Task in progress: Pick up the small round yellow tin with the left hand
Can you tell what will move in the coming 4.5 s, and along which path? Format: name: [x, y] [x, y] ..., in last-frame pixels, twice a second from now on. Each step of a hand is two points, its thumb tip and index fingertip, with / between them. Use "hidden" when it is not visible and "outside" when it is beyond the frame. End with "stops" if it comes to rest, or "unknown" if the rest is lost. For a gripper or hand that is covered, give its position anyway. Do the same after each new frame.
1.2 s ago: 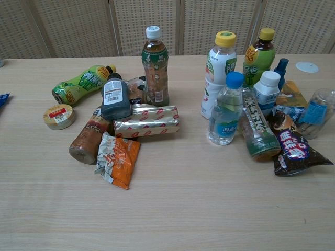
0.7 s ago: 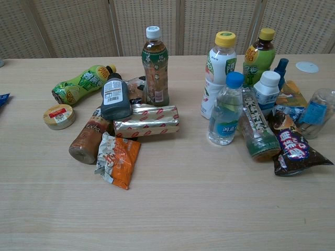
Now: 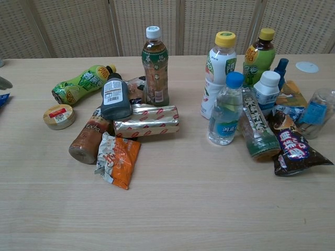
small round yellow tin: [59, 117] [59, 117] [60, 116] [62, 121] [65, 130] [65, 130] [65, 130] [65, 130] [64, 127] [48, 85]
left robot hand: [0, 115]/[12, 86] [30, 124]/[53, 99] [50, 127]/[67, 106] [54, 140]/[74, 119] [50, 140]/[75, 115] [51, 131]/[77, 103] [61, 138]/[83, 111] [62, 141]/[85, 114] [61, 138]/[81, 115] [44, 97]/[65, 73]

